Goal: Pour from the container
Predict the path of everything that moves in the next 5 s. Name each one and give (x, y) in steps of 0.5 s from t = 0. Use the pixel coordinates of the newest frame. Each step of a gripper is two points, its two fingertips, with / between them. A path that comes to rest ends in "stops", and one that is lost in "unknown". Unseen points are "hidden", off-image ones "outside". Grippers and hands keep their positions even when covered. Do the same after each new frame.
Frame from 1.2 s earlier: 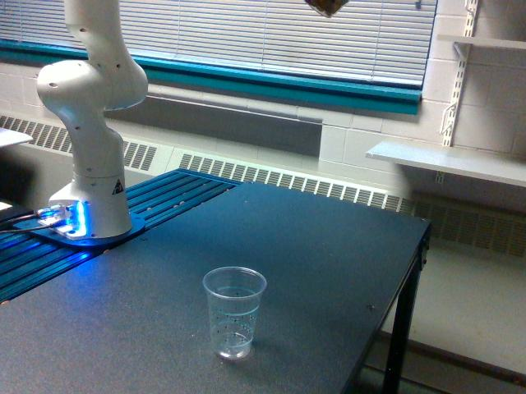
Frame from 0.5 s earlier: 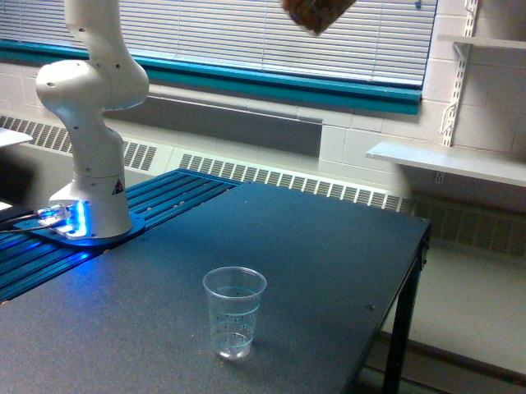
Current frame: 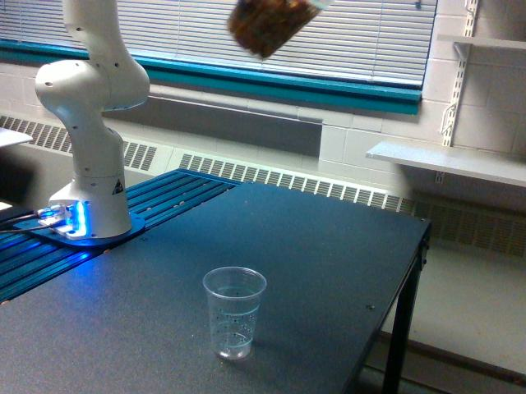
clear plastic pouring cup: (284, 10) (255, 58) (226, 107) (199, 149) (180, 175) (170, 192) (163, 201) (164, 204) (173, 210) (177, 212) (181, 210)
brown almonds: (269, 23) (238, 73) (207, 123) (180, 165) (162, 190) (153, 203) (148, 209) (149, 212) (160, 218) (165, 220) (174, 223)
gripper: (282, 7)/(287, 10) (235, 61)/(240, 63) (213, 124)/(217, 126) (192, 154)/(196, 156) (175, 181)/(178, 182) (168, 197)/(171, 198) (158, 204)/(161, 205) (159, 207)/(161, 208) (169, 212)/(171, 213) (172, 215)/(174, 216) (173, 212)/(175, 214)

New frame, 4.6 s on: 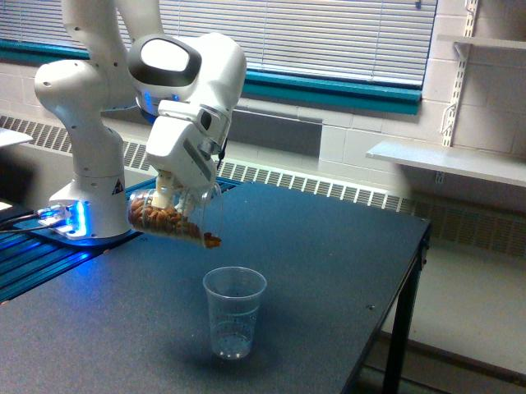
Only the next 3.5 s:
clear plastic pouring cup: (178, 213) (181, 210) (185, 207) (188, 201) (190, 194) (194, 188) (199, 184) (201, 181)
brown almonds: (166, 221) (176, 224) (187, 228) (204, 260) (223, 300) (233, 324) (236, 333) (237, 334)
gripper: (173, 214)/(174, 216) (174, 211)/(175, 213) (180, 207)/(181, 209) (183, 203)/(184, 205) (182, 196)/(183, 198) (191, 189)/(192, 191) (196, 184)/(196, 186) (199, 179)/(198, 182)

